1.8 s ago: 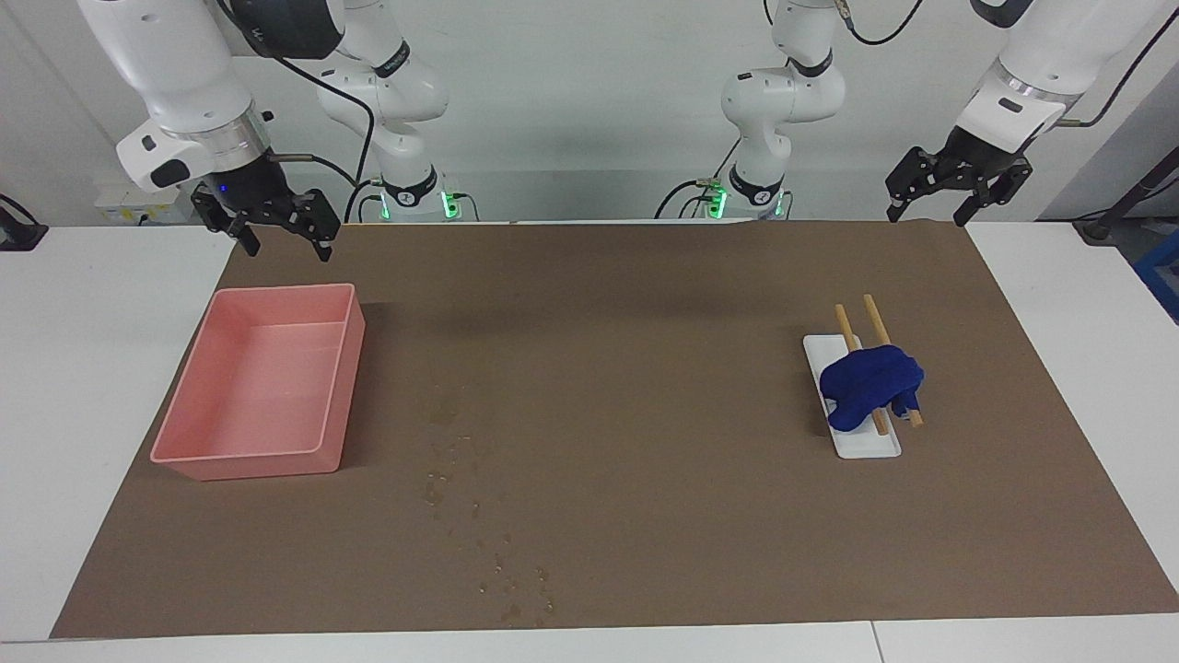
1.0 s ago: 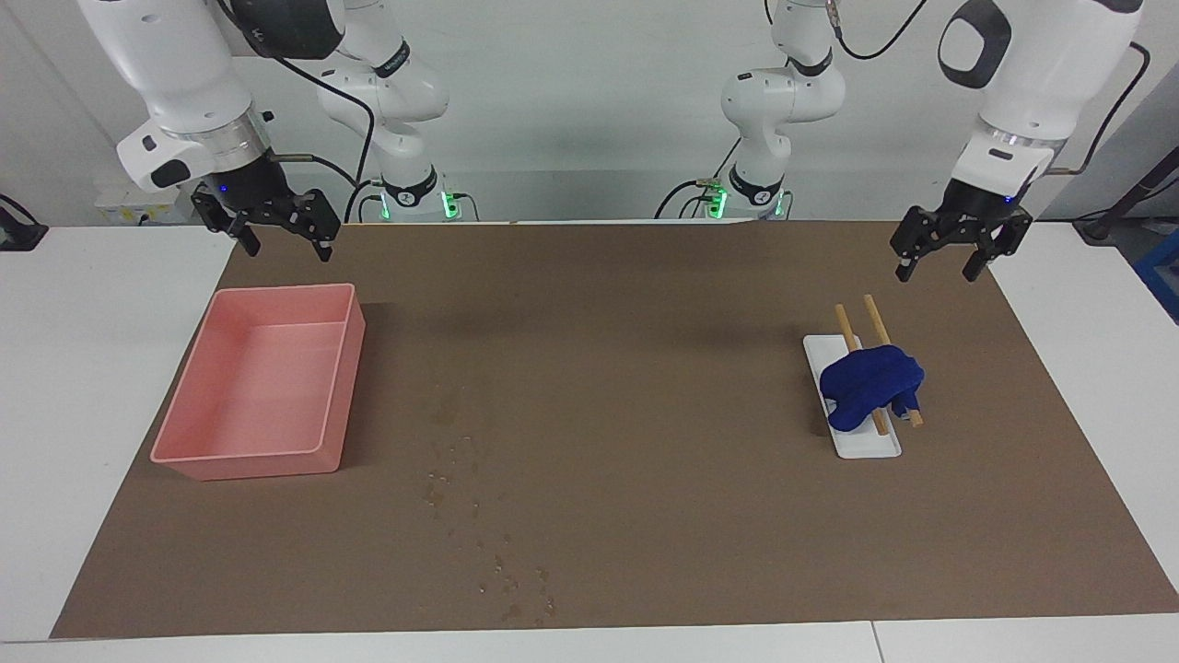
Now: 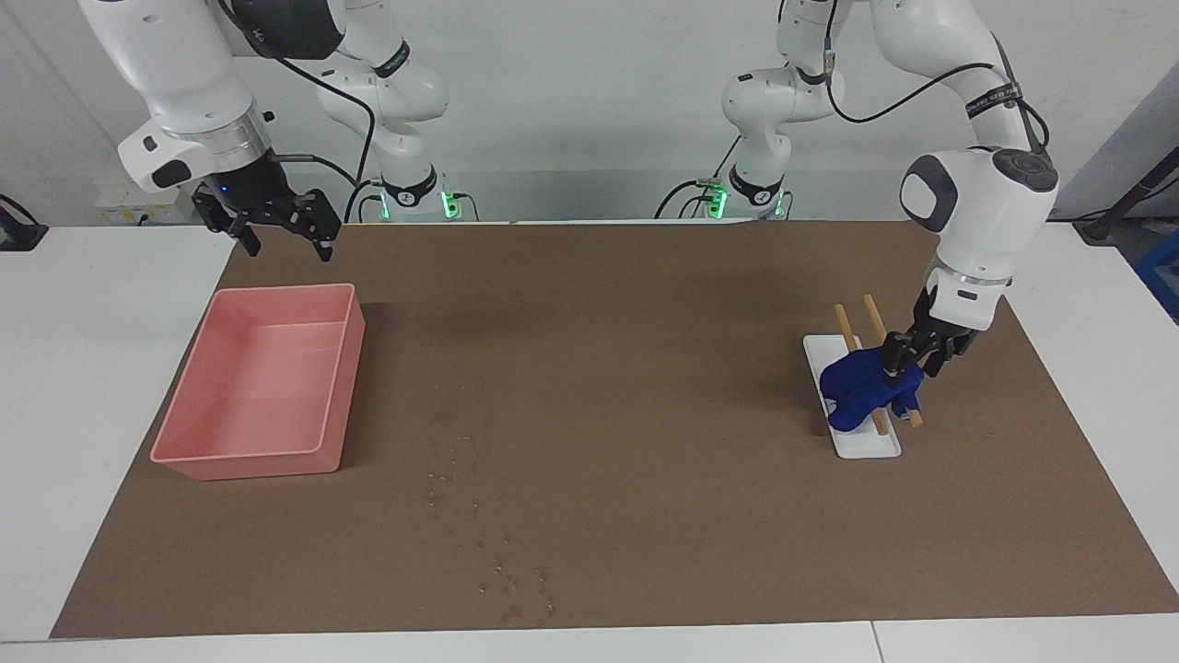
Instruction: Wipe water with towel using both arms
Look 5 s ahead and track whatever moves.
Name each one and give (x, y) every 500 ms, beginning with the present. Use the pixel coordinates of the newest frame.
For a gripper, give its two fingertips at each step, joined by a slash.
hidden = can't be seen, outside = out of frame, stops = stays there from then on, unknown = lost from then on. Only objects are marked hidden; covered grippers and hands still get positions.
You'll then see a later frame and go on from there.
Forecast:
blue towel: (870, 385) (870, 385) (872, 378) (810, 340) (765, 335) (721, 329) (666, 325) (619, 321) (612, 312) (599, 311) (530, 346)
robot's left gripper: (893, 384)/(933, 373) (907, 382)/(919, 379) (914, 369)/(922, 367) (830, 323)/(836, 320) (751, 313)/(755, 309) (751, 313)/(755, 309) (714, 310)/(717, 306) (658, 298)/(660, 294) (644, 290)/(645, 285) (646, 288)/(648, 279) (696, 306)/(712, 283)
robot's right gripper: (259, 251)/(326, 256) (259, 251)/(326, 256) (262, 251)/(329, 255) (317, 243)/(374, 255) (419, 229)/(447, 258) (502, 236)/(509, 276) (585, 261)/(589, 306) (648, 271)/(651, 317) (644, 289)/(645, 317) (634, 300)/(635, 308) (592, 313)/(595, 319)

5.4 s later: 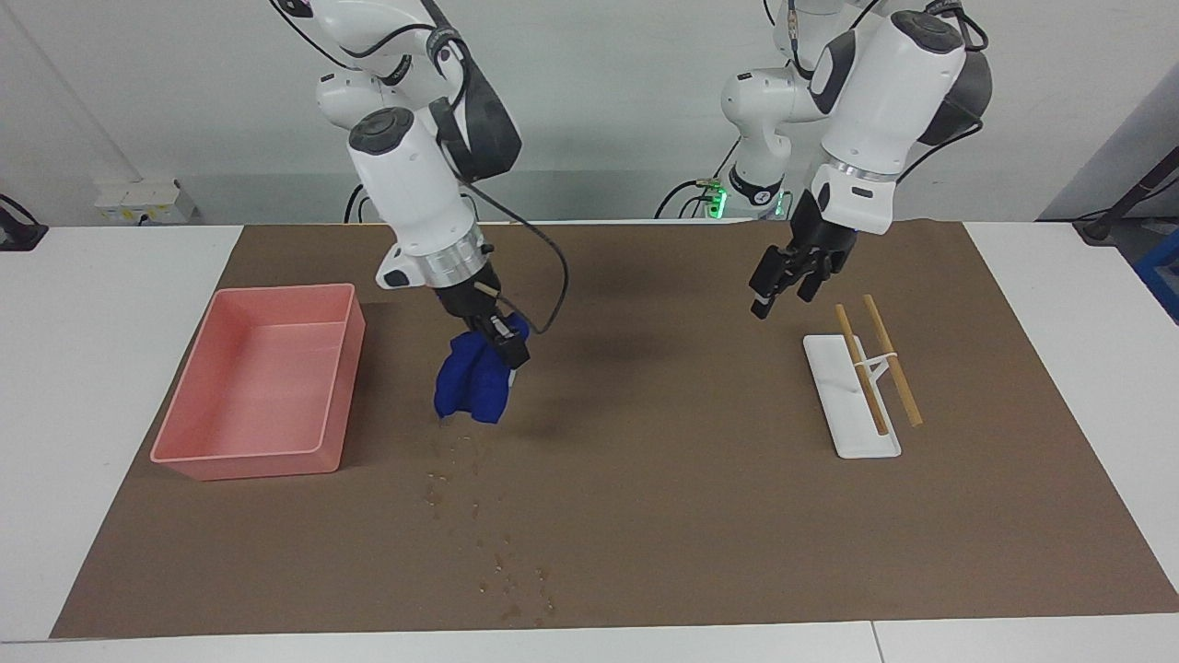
blue towel: (477, 374) (424, 422) (429, 477) (454, 520) (468, 519) (468, 503) (452, 472) (447, 431) (431, 395) (413, 359) (399, 315)
robot's left gripper: (762, 315)/(804, 299) (876, 272)/(934, 272) (908, 237)/(967, 238) (895, 227)/(955, 229) (887, 216)/(952, 217) stops
robot's right gripper: (508, 362)/(514, 367) (452, 409)/(457, 414) (453, 466)/(459, 470) (489, 507)/(496, 510) (493, 503)/(500, 506) (494, 472)/(500, 477) (466, 439)/(470, 445) (463, 395)/(468, 401) (439, 363)/(444, 368) (423, 323)/(428, 328) (418, 285)/(423, 290)

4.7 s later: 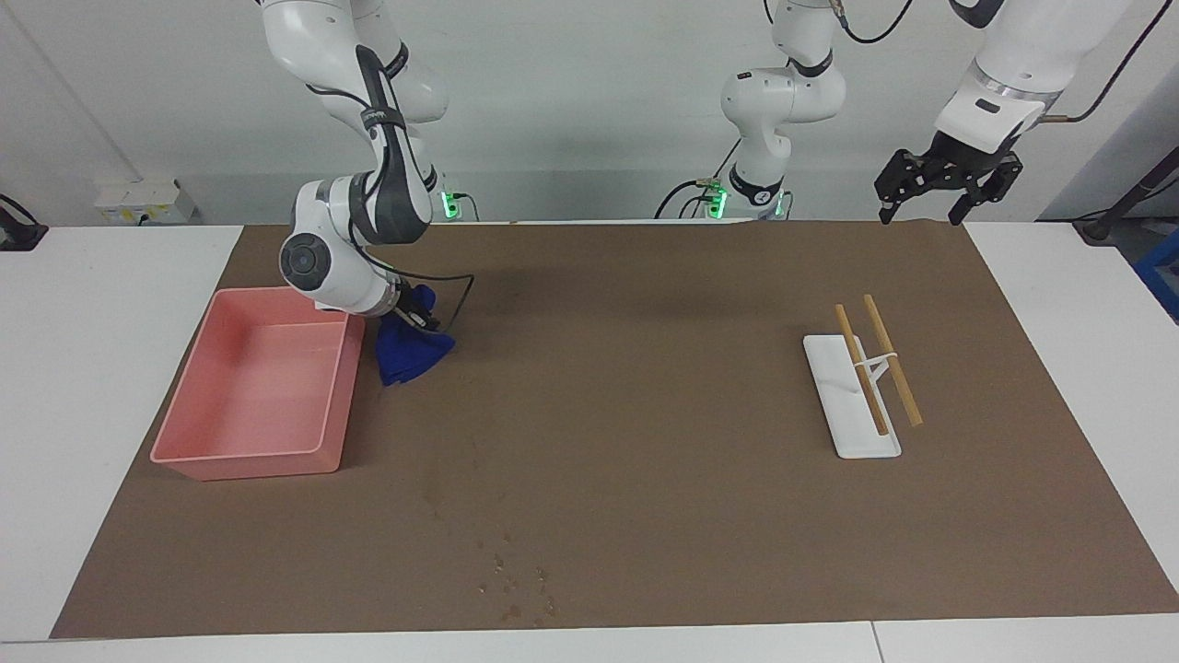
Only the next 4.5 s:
blue towel: (411, 344) (391, 298) (312, 303) (286, 318) (285, 341) (303, 357) stops
robot's right gripper: (422, 308)/(427, 313) (409, 275)/(415, 280) (333, 281)/(338, 286) (301, 295)/(306, 299) (299, 317)/(307, 322) (271, 292)/(308, 307) (246, 246)/(302, 258) (277, 230)/(344, 235) stops

